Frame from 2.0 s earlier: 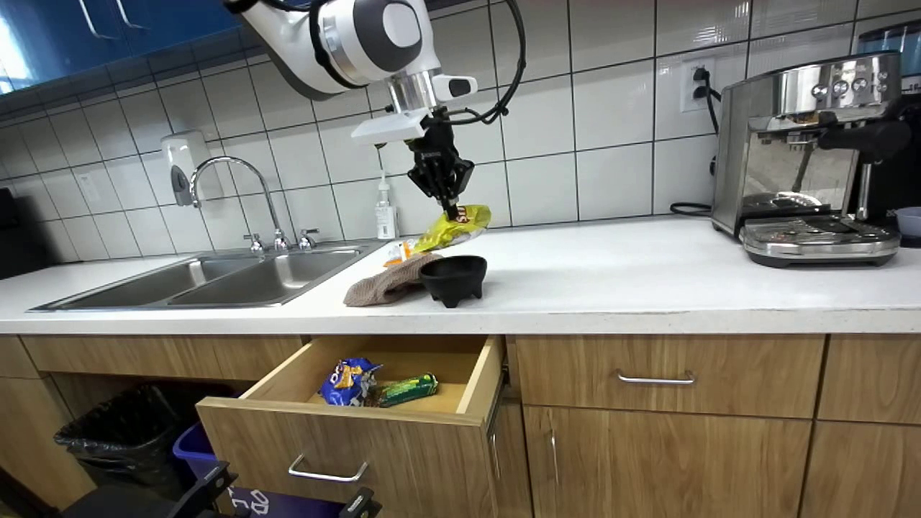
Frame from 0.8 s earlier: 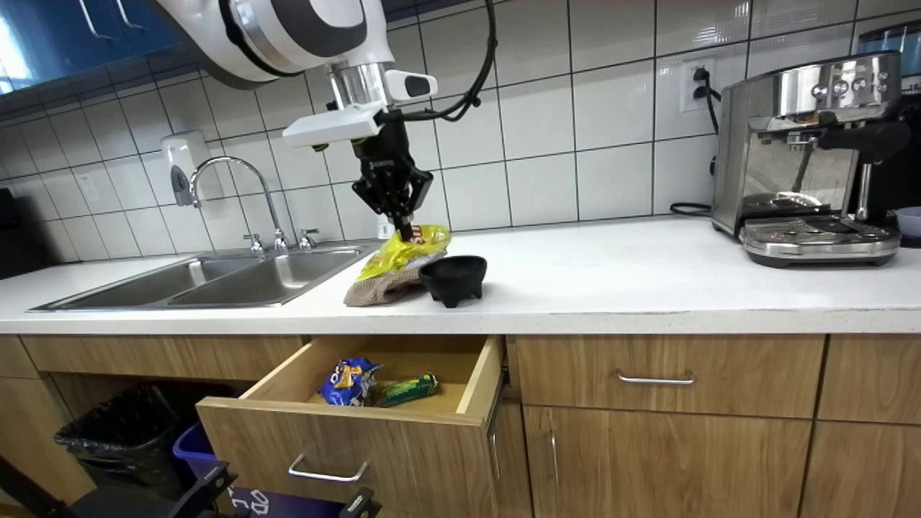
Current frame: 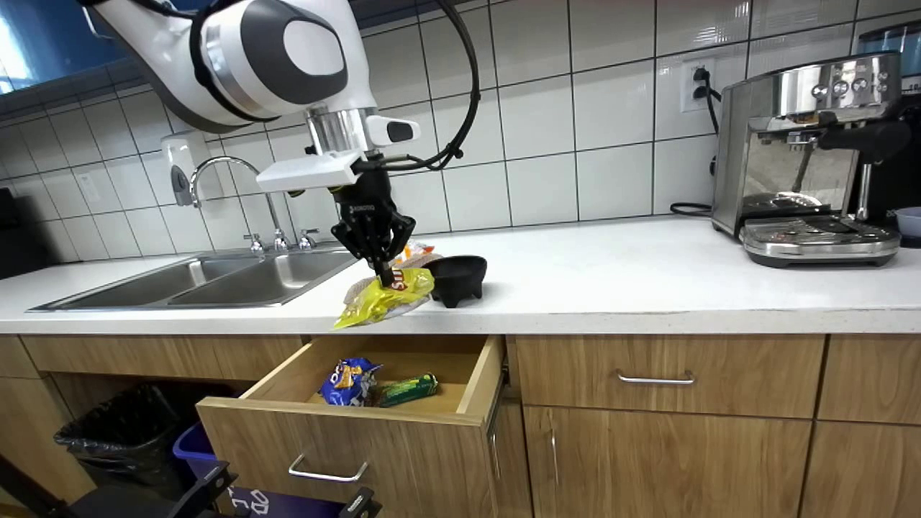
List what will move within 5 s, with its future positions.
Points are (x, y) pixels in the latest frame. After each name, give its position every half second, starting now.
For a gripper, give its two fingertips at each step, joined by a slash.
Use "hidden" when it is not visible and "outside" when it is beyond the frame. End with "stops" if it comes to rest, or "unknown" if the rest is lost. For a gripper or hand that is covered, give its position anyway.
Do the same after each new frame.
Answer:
yellow chip bag: (386, 298) (383, 321) (388, 347) (401, 367) (420, 376) (432, 384) (440, 391) stops
gripper: (388, 285)/(387, 285) (386, 308)/(386, 308) (390, 334)/(389, 333) (401, 357)/(400, 357) (420, 367)/(419, 367) (427, 367)/(425, 367) (440, 362)/(414, 358) (440, 335)/(400, 330) (421, 290)/(382, 286) (411, 257)/(371, 253) (413, 224)/(373, 221)

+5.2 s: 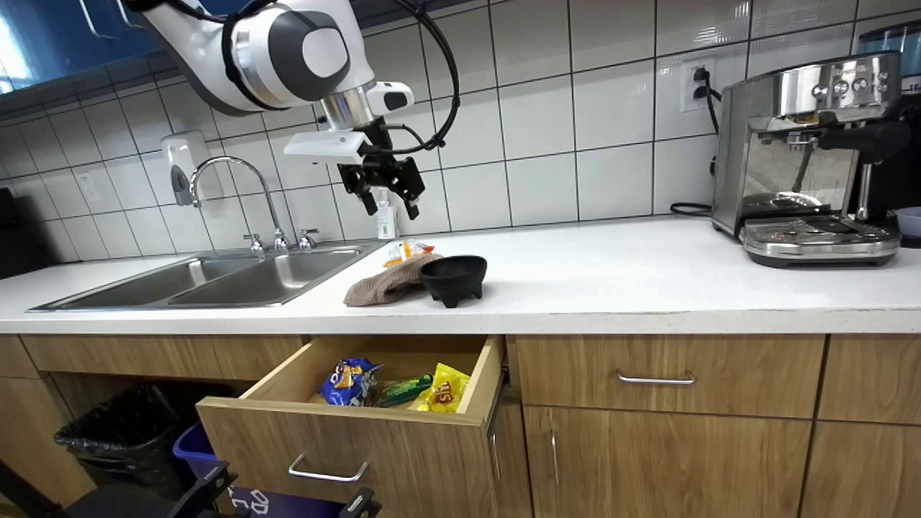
gripper: (415, 217)/(375, 215) (415, 218)/(376, 216) (416, 222)/(376, 219) (415, 230)/(377, 228) (426, 229)/(389, 231) (433, 234)/(397, 236) (434, 238)/(400, 241) (435, 240)/(401, 242) (427, 245)/(411, 246) (419, 247)/(419, 247) (419, 244)/(419, 244)

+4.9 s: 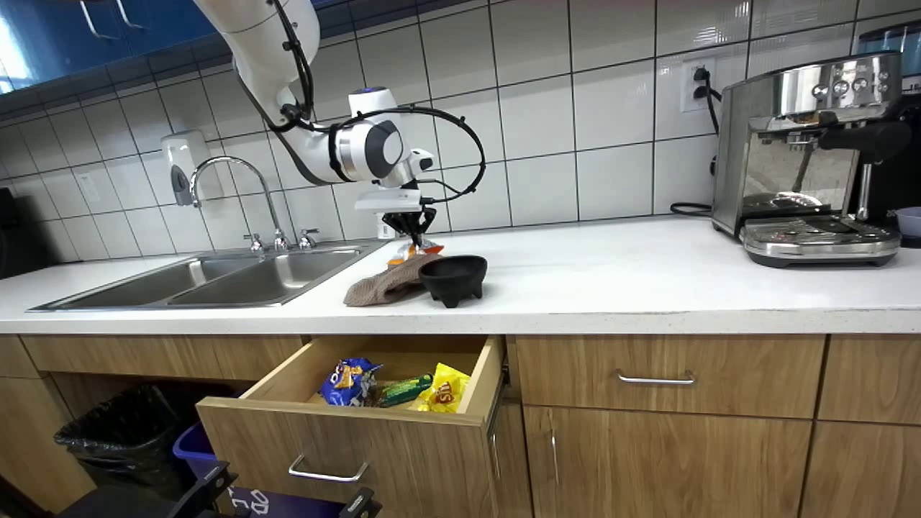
orange and white snack bag: (414, 253) (413, 242) (409, 226) (407, 223) (403, 226) (396, 230) (384, 239) (372, 246) (373, 259) (377, 282) (376, 311)
gripper: (419, 246)/(419, 246) (414, 232)/(413, 232) (409, 216)/(409, 216) (408, 213)/(408, 213) (405, 213)/(404, 213) (396, 218)/(396, 218) (383, 226)/(383, 226) (370, 230)/(369, 230) (369, 242)/(369, 242) (374, 263)/(374, 263) (373, 296)/(373, 296)

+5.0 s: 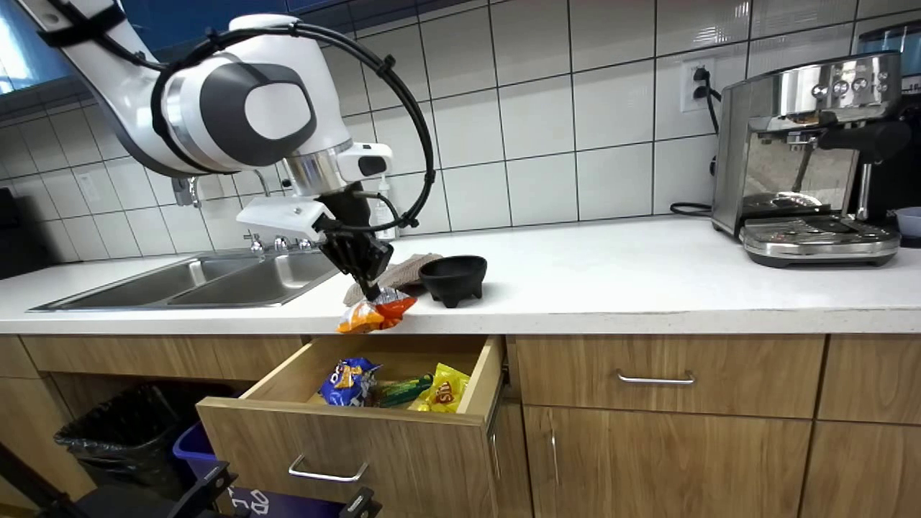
orange and white snack bag: (376, 311) (374, 350) (377, 374) (381, 385) (386, 397) stops
gripper: (373, 296)/(373, 296) (374, 336)/(374, 336) (374, 357)/(373, 357) (378, 364)/(369, 363) (392, 358)/(356, 355) (388, 331)/(344, 326) (385, 328)/(341, 323) (385, 329)/(341, 323) (384, 334)/(336, 329) (385, 359)/(327, 351) (375, 373)/(311, 367)

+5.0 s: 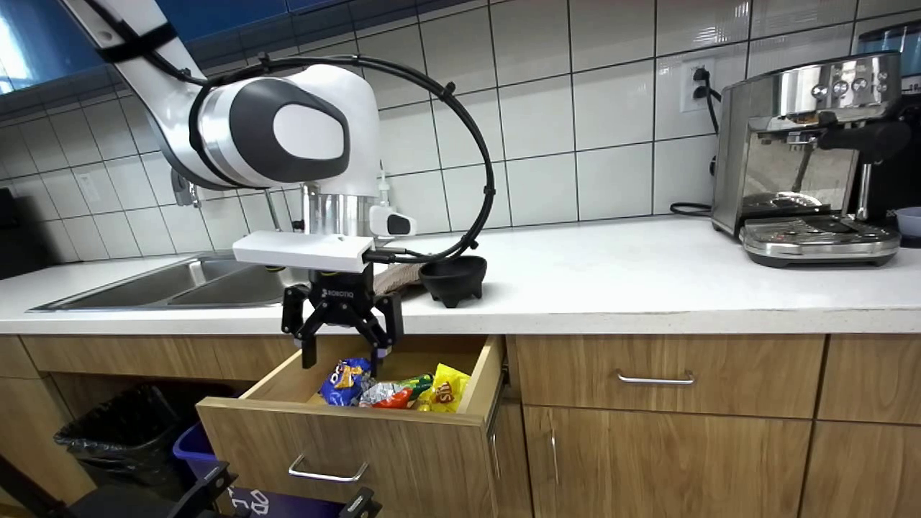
yellow chip bag: (442, 393) (442, 393) (442, 393) (445, 388) (448, 383) (452, 376) (456, 369) (456, 368) hidden hidden hidden
orange and white snack bag: (386, 397) (386, 397) (386, 397) (390, 392) (394, 386) (400, 379) (406, 371) (407, 370) hidden hidden hidden
wooden drawer with metal handle: (366, 424) (366, 424) (366, 424) (369, 419) (373, 414) (378, 406) (384, 399) (384, 399) (390, 392) (396, 384) (402, 377)
green snack packet: (407, 390) (407, 390) (407, 390) (411, 385) (414, 380) (419, 373) (424, 366) (424, 366) hidden hidden hidden
gripper: (375, 373)/(311, 367) (370, 394)/(303, 391) (355, 423)/(285, 421) (354, 447)/(284, 446) (371, 429)/(310, 435) (381, 423)/(327, 423) (395, 410)/(345, 408) (397, 407)/(347, 405) (405, 394)/(355, 392) (417, 371)/(372, 368) (425, 360)/(382, 358)

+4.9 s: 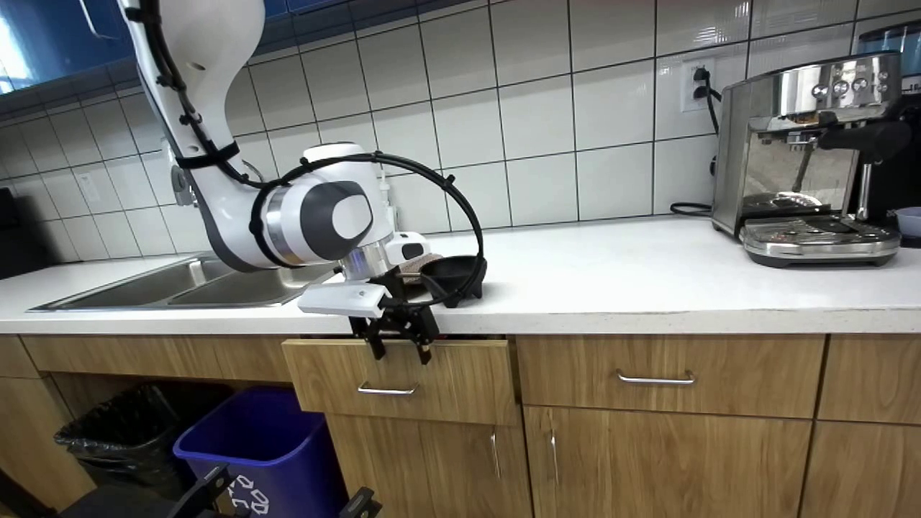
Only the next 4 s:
gripper: (425, 361)/(381, 358) (429, 355)/(386, 353) (432, 351)/(389, 349) (419, 350)/(374, 347) (396, 347)/(347, 346) (390, 323)/(338, 325) (388, 304)/(334, 305) stops

